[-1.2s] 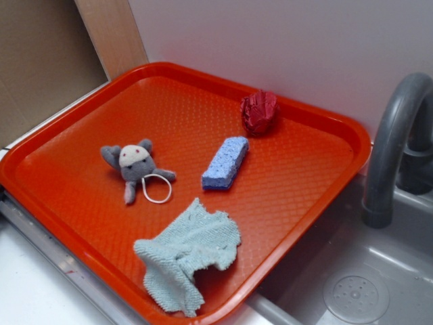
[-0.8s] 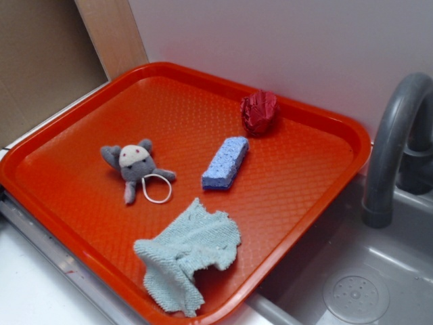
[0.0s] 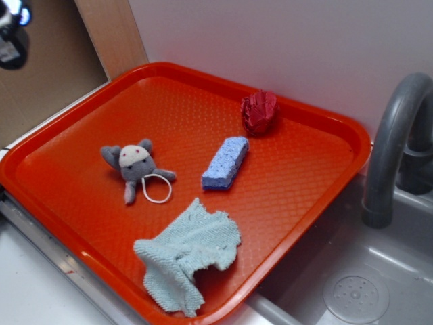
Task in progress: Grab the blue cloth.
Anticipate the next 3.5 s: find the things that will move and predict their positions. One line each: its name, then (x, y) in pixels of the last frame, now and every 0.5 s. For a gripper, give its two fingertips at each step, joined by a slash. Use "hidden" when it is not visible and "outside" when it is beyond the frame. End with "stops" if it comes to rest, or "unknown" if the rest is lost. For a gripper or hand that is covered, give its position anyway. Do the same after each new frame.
light blue cloth: (187, 255) (187, 255) (187, 255) (187, 255) (186, 255) (181, 257) (127, 165) (73, 73)
robot's right gripper: (36, 29)/(34, 61) (116, 94)/(93, 139) (164, 169)/(130, 214) (185, 222)/(145, 264) (193, 261)/(158, 296) (186, 270)/(172, 287) (147, 144)/(143, 153) (50, 52)/(53, 56)

